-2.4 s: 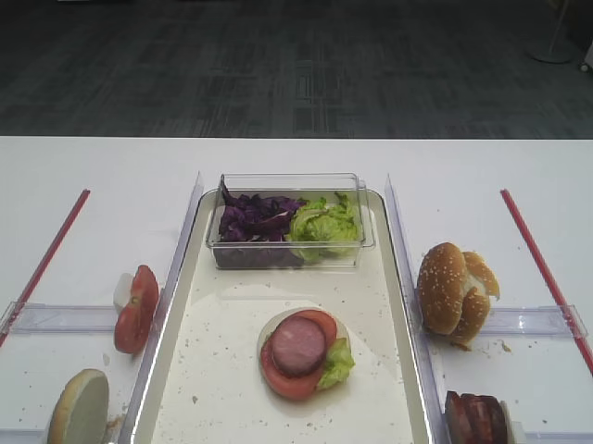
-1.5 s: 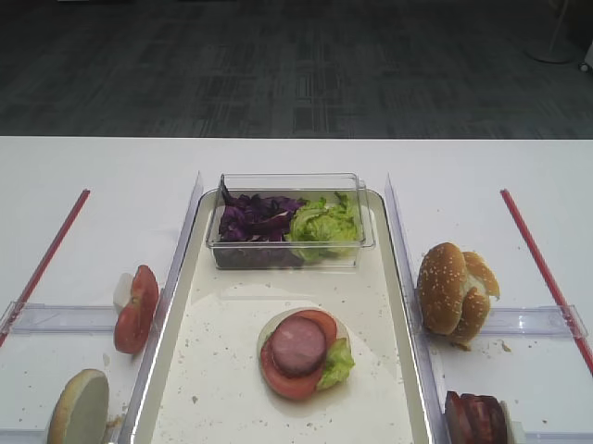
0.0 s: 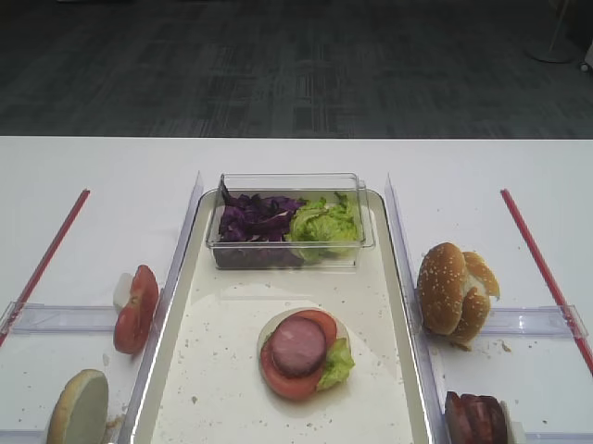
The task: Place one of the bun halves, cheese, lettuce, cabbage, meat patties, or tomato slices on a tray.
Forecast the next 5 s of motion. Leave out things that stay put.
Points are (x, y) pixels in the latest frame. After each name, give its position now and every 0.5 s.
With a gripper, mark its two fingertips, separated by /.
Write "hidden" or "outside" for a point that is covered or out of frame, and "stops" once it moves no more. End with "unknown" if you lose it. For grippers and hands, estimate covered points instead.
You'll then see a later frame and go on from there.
robot's left gripper: outside outside outside outside/(0, 279) (22, 204)/(71, 205) (42, 199)/(89, 198) (128, 184)/(170, 189) (211, 189)/(252, 202) (238, 195)/(276, 212) (242, 197)/(272, 214) (248, 212)/(269, 226)

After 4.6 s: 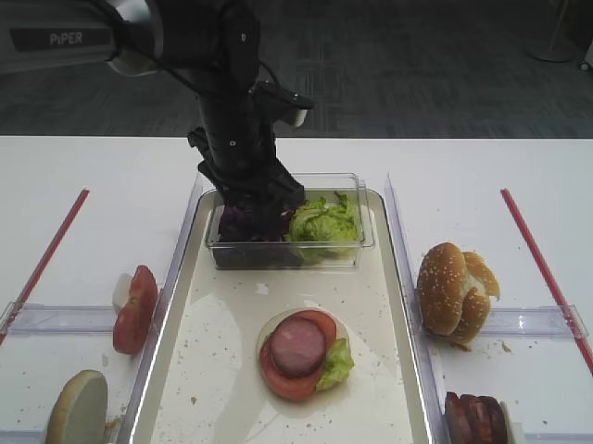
purple cabbage strip: (267, 223) (267, 223) hidden hidden hidden hidden (255, 200) (255, 201) (247, 204) (217, 229) (231, 258)
robot's left gripper: (241, 206)/(269, 222) (250, 210)/(269, 224) (255, 222)/(271, 234) (257, 229)/(270, 238) (261, 231)/(261, 231) (260, 224)/(260, 224) (256, 203)/(257, 203) (258, 206)/(258, 206) (254, 211)/(254, 211) (224, 226)/(224, 226) (205, 262)/(205, 262)

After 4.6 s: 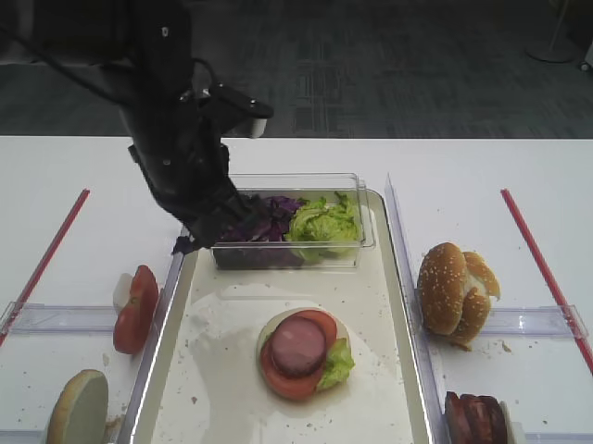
purple cabbage strip: (209, 235) (237, 264) (264, 293) (291, 322) (293, 323) (292, 328) (291, 336) stops
robot's left gripper: (213, 237)/(213, 237) (210, 263)/(210, 263) (269, 300)/(269, 300) (297, 331)/(297, 331) (300, 331)/(300, 331) (296, 341)/(296, 341) (286, 322)/(313, 350) (283, 313)/(318, 351) (260, 293)/(296, 324) (194, 227)/(232, 244) (100, 196)/(141, 204)

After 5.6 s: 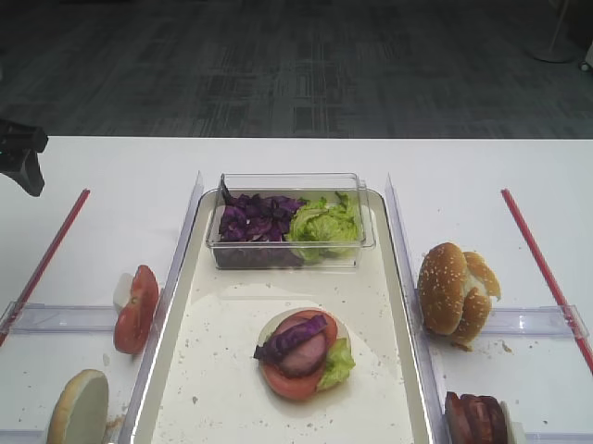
robot's left gripper: outside/(32, 187) outside/(26, 208) outside outside outside outside outside stops

